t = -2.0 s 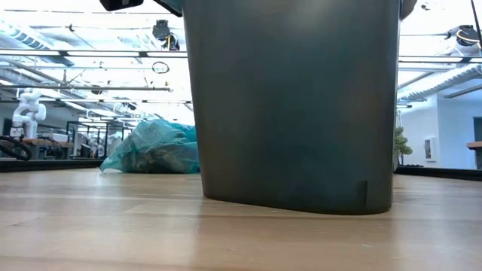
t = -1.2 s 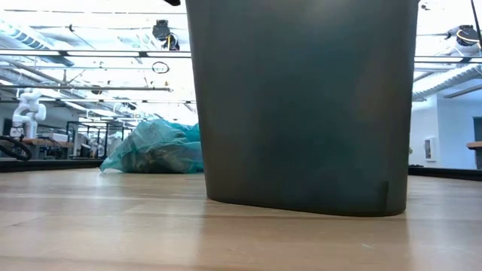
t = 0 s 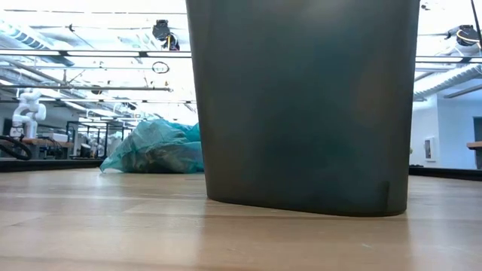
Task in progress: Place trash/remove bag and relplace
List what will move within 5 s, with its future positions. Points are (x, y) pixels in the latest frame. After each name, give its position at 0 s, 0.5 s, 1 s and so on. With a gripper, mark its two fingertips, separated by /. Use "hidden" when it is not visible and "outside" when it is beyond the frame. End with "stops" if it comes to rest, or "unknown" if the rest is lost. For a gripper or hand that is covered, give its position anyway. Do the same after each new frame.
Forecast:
robot's left gripper: outside outside outside outside outside outside outside (221, 5)/(221, 5) (213, 9)/(213, 9) outside (201, 9)/(201, 9)
robot's right gripper: outside outside outside outside outside outside outside outside (439, 3)/(453, 16) (416, 20)/(425, 41) (408, 35)/(408, 36)

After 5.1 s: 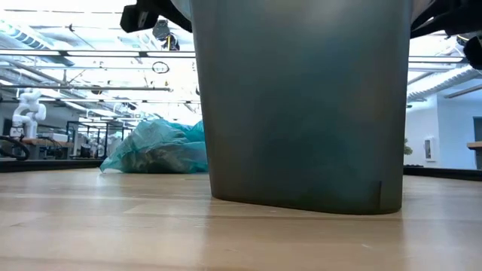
robot's left gripper: (201, 14)/(201, 14) (204, 25)/(204, 25) (202, 25)/(202, 25) (201, 25)/(201, 25) (201, 24)/(201, 24) (201, 24)/(201, 24) (203, 26)/(203, 26) (201, 44)/(201, 44) (198, 40)/(198, 40) (225, 11)/(225, 11) (229, 28)/(229, 28)
robot's right gripper: (406, 40)/(406, 40) (419, 36)/(419, 37) outside/(434, 30) outside/(453, 31) (425, 7)/(436, 37) (404, 35)/(405, 37) (413, 65)/(413, 65) (412, 63)/(413, 64) (410, 4)/(416, 28) outside/(416, 10) outside

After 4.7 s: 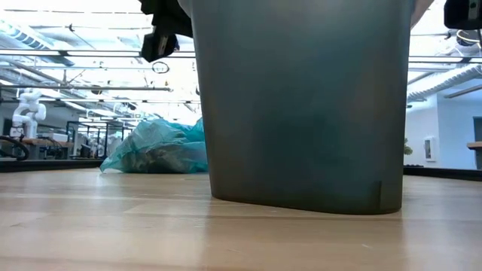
dark grey trash bin: (303, 86) (303, 86) (303, 86) (303, 86) (303, 86) (305, 86) (310, 87) (313, 87) (315, 87) (315, 87) (300, 88)
light blue bin liner: (304, 8) (306, 9) (307, 11) (307, 11) (307, 11) (310, 11) (314, 11) (318, 11) (319, 11) (319, 11) (303, 14)
robot's left gripper: (229, 29)/(229, 29) (229, 28)/(229, 28) (229, 40)/(229, 40) (229, 41)/(229, 41) (230, 41)/(230, 41) (230, 41)/(230, 41) (230, 41)/(230, 41) (229, 42)/(229, 42) (229, 46)/(229, 46) (221, 32)/(221, 32) outside
robot's right gripper: outside outside (448, 64)/(448, 64) outside outside (306, 9)/(306, 9) (312, 28)/(312, 28) (318, 33)/(318, 33) outside outside outside

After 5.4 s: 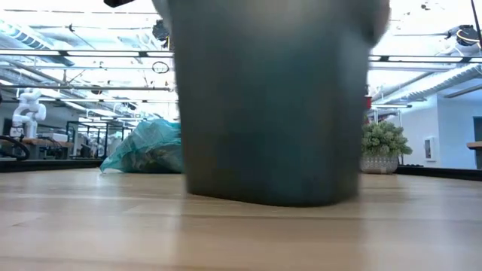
dark grey trash bin: (271, 89) (230, 92) stops
light blue bin liner: (271, 20) (228, 36) stops
robot's left gripper: outside outside outside outside (171, 10)/(171, 10) (123, 37)/(123, 37) (121, 66)/(121, 66) (110, 94)/(110, 94) (129, 65)/(129, 65) stops
robot's right gripper: outside outside outside outside (377, 2)/(377, 2) (382, 27)/(382, 27) (362, 85)/(362, 85) (363, 94)/(363, 94) (368, 83)/(368, 83) stops

